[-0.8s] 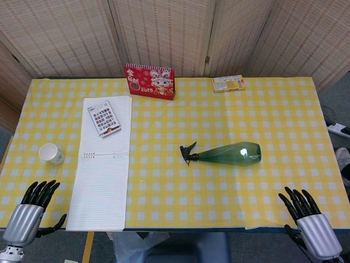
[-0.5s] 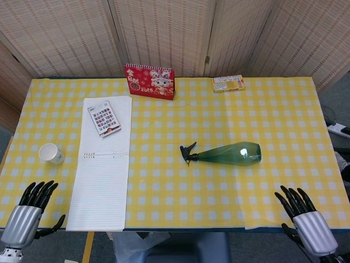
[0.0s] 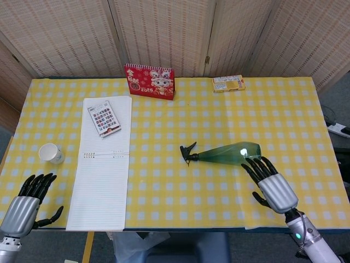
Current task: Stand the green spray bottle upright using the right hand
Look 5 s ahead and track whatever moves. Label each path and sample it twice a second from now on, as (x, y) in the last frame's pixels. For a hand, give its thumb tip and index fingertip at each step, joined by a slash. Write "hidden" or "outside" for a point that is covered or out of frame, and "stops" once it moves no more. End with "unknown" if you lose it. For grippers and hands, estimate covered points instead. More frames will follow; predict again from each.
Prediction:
green spray bottle: (227, 155) (227, 155) (227, 155) (228, 153) (225, 147) (216, 141) (213, 143) (214, 147) (217, 151) (220, 151) (221, 151)
left hand: (62, 207)/(56, 175) (61, 206)/(54, 175) (56, 205)/(49, 175) (51, 205)/(43, 175) (49, 206)/(42, 174) (50, 208)/(42, 176) (53, 209)/(46, 177) (53, 209)/(46, 177) (54, 209)/(47, 177) stops
right hand: (253, 192)/(242, 164) (230, 177)/(217, 151) (213, 167)/(200, 142) (210, 164)/(200, 143) (207, 156)/(201, 139) (198, 145)/(198, 129) (205, 144)/(208, 129) (211, 149)/(216, 133) (215, 154)/(221, 137) (223, 156)/(229, 138) (231, 160)/(238, 140)

